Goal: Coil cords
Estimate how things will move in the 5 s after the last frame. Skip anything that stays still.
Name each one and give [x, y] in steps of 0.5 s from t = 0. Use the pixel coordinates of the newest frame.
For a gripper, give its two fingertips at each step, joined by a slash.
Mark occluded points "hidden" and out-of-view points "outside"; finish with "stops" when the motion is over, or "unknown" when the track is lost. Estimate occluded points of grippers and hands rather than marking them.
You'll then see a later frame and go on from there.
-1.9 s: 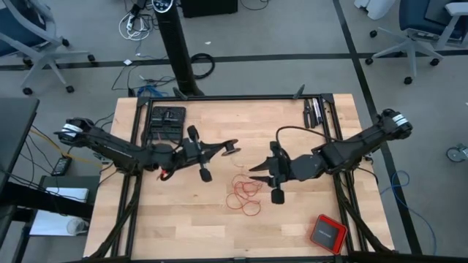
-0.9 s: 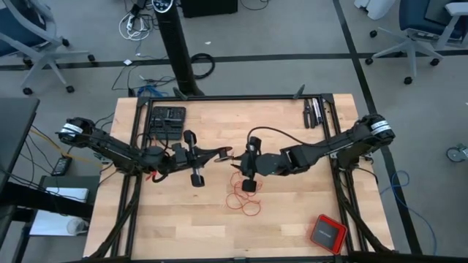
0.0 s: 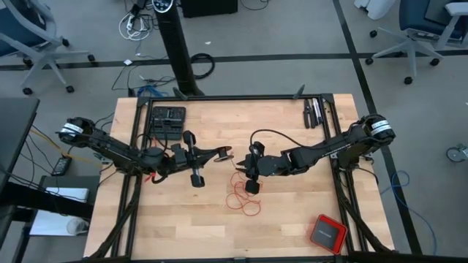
black spool: [224, 153] [223, 153] [225, 157] [219, 145] [224, 146] [229, 146] [228, 145] [224, 145] [227, 152] stops
robot's left gripper: [218, 151]/[218, 151] [217, 151]/[217, 151] [220, 155]/[220, 155] [214, 144]/[214, 144] [214, 140]/[214, 140] [222, 145]/[222, 145] [222, 144]/[222, 144] [218, 143]/[218, 143] [221, 149]/[221, 149] stops
robot's right gripper: [236, 169]/[237, 165] [238, 166]/[238, 166] [248, 151]/[248, 151] [244, 151]/[244, 151] [224, 166]/[224, 166] [223, 159]/[223, 159] [222, 159]/[222, 159] [221, 159]/[221, 159] [218, 166]/[218, 166] [219, 162]/[219, 162] [231, 177]/[231, 175]

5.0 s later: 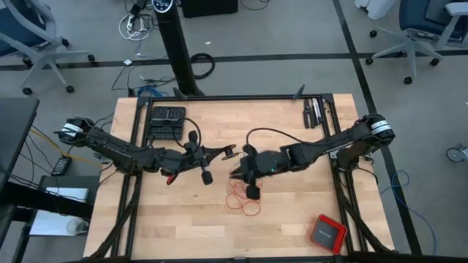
black spool: [230, 152] [226, 157] [227, 159] [228, 158] [229, 157] [228, 156] [226, 152] [226, 130] [230, 118] [233, 111] [233, 107]
thin red cord: [243, 191] [244, 191] [244, 191] [244, 191] [244, 191] [244, 190] [244, 188] [244, 185] [244, 182] stops
robot's left gripper: [224, 150]/[224, 150] [221, 153]/[221, 153] [221, 155]/[221, 155] [223, 154]/[223, 154] [223, 154]/[223, 154] [223, 151]/[223, 151] [218, 148]/[218, 148] [222, 128]/[222, 128] [227, 116]/[227, 116] [230, 109]/[230, 109] [230, 109]/[230, 109]
robot's right gripper: [231, 177]/[231, 175] [241, 163]/[241, 161] [237, 155]/[238, 153] [235, 158]/[235, 153] [237, 158]/[237, 154] [234, 158]/[235, 155] [238, 143]/[238, 143] [228, 133]/[228, 133] [231, 121]/[231, 121] [232, 115]/[233, 115] [242, 117]/[243, 113]

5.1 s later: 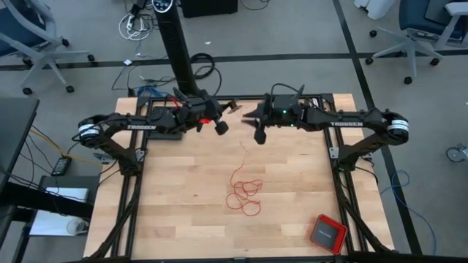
black spool: [233, 106] [232, 107] [235, 116] [235, 111] stops
robot's left gripper: [228, 105]/[228, 105] [227, 106]/[227, 106] [230, 115]/[230, 115] [230, 110]/[230, 110] [229, 107]/[229, 107] [222, 109]/[222, 109] [223, 107]/[223, 108] stops
robot's right gripper: [242, 122]/[242, 118] [247, 135]/[247, 132] [244, 132]/[244, 129] [245, 130]/[245, 126] [243, 130]/[242, 126] [245, 131]/[244, 127] [241, 129]/[240, 125] [239, 124]/[239, 120] [241, 130]/[241, 125] [242, 132]/[241, 127] [242, 133]/[241, 129]

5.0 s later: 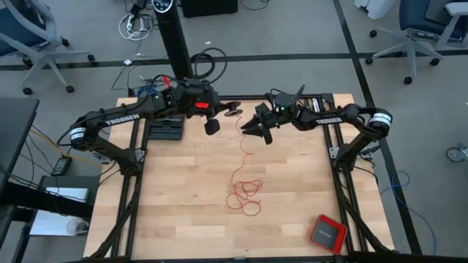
black spool: [233, 109] [234, 107] [229, 111] [226, 111] [240, 111] [245, 110] [245, 110] [241, 113] [237, 112] [233, 108] [231, 109]
robot's left gripper: [227, 107]/[227, 107] [229, 105]/[229, 105] [224, 115]/[224, 115] [219, 109]/[219, 109] [234, 111]/[234, 111] [241, 108]/[241, 108] [240, 109]/[240, 109] [239, 110]/[239, 110] [234, 111]/[234, 111] [229, 106]/[229, 106] [228, 109]/[228, 109]
robot's right gripper: [242, 133]/[241, 129] [241, 131]/[240, 129] [246, 119]/[246, 119] [248, 119]/[248, 119] [238, 131]/[238, 131] [234, 129]/[234, 129] [235, 126]/[235, 126] [237, 131]/[237, 131] [251, 118]/[251, 116] [254, 117]/[254, 115] [248, 122]/[249, 118]

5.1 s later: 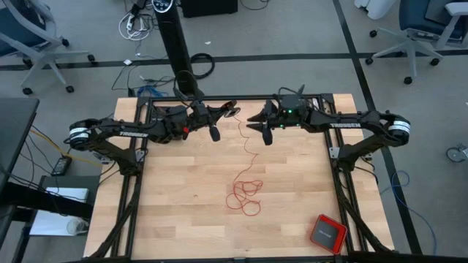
robot's right gripper: [247, 125]/[248, 120] [242, 128]/[242, 123] [241, 134]/[241, 129] [240, 132]/[240, 127] [241, 130]/[241, 125] [241, 133]/[241, 128] [239, 130]/[240, 125] [238, 127]/[239, 123] [239, 124]/[239, 123] [239, 123]/[239, 123] [243, 119]/[243, 119]

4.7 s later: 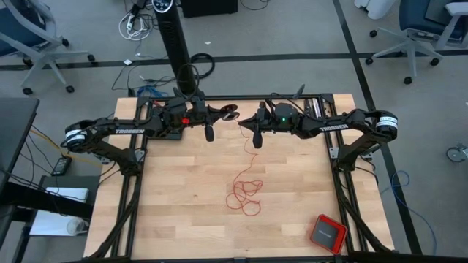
black spool: [230, 113] [230, 118] [230, 118] [231, 117] [233, 106] [235, 107] [237, 117] stops
robot's left gripper: [228, 112]/[228, 112] [226, 116]/[226, 116] [226, 120]/[226, 120] [227, 115]/[227, 115] [232, 102]/[232, 102] [233, 103]/[233, 103] [234, 117]/[234, 118] stops
robot's right gripper: [239, 123]/[239, 123] [244, 115]/[244, 115] [241, 114]/[241, 114] [234, 116]/[234, 116] [233, 130]/[233, 128] [239, 133]/[240, 130] [246, 124]/[247, 120] [246, 125]/[247, 120] [249, 126]/[250, 121] [247, 130]/[248, 125] [250, 132]/[251, 128]

